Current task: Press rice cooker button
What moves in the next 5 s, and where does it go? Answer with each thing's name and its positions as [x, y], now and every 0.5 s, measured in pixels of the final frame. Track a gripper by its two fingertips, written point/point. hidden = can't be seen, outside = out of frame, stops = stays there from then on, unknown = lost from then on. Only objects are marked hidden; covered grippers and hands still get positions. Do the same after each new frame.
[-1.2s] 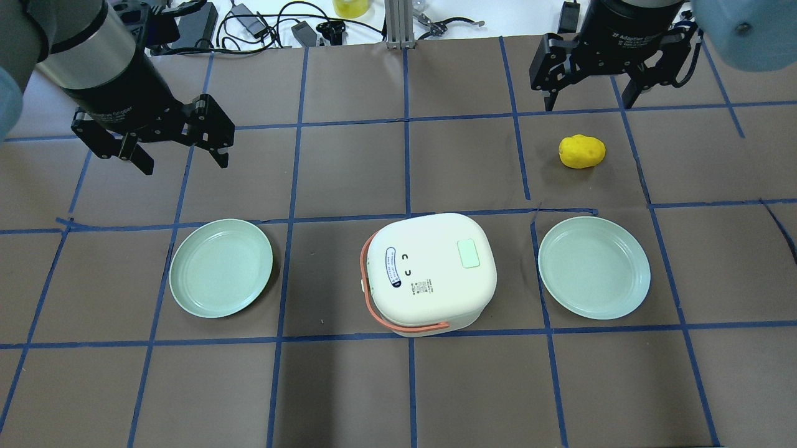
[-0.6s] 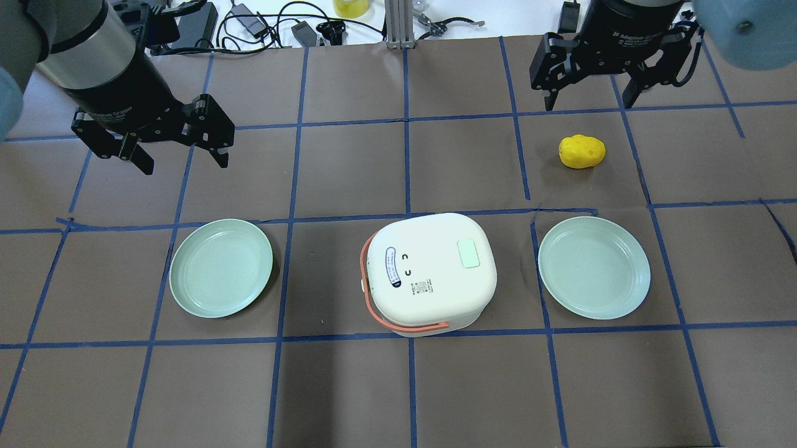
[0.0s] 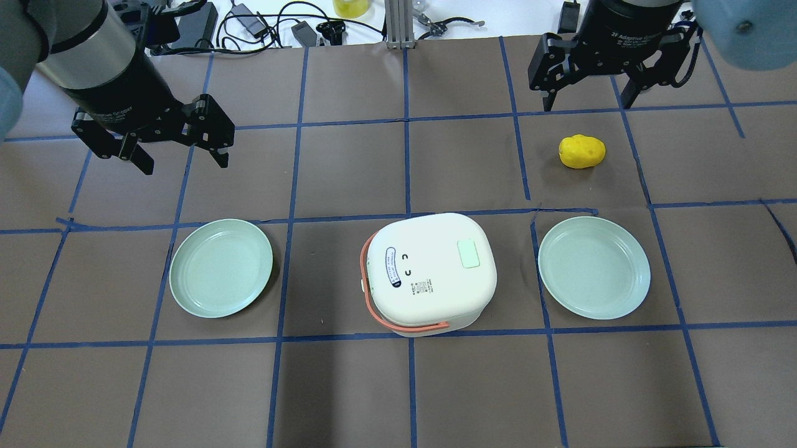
robot's right gripper: [550, 105]/[622, 103] [551, 105]/[623, 103] [546, 118]/[612, 116] [520, 174]/[531, 173] [477, 230]/[477, 230] [469, 245]/[469, 245] [465, 259]/[465, 259] [465, 259]/[465, 259] [468, 255]/[468, 255] [473, 258]/[473, 258] [471, 253]/[476, 252]

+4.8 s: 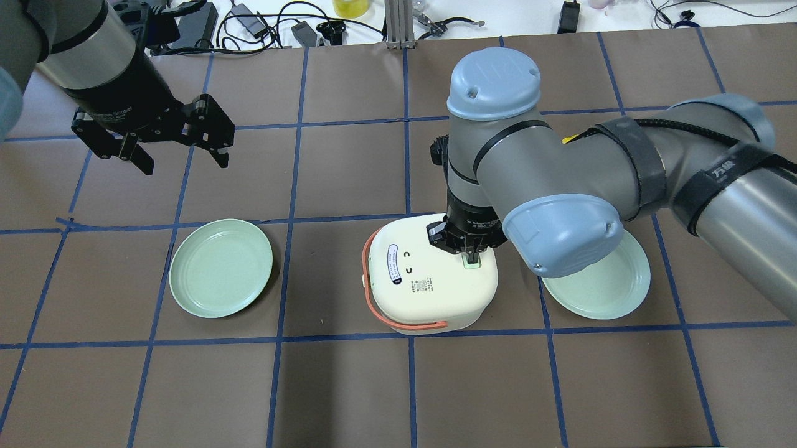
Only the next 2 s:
robot's right gripper: [473, 257]/[473, 257] [467, 226]/[501, 221] [526, 133]/[595, 128] [583, 90]/[657, 87] [586, 89]/[660, 86]

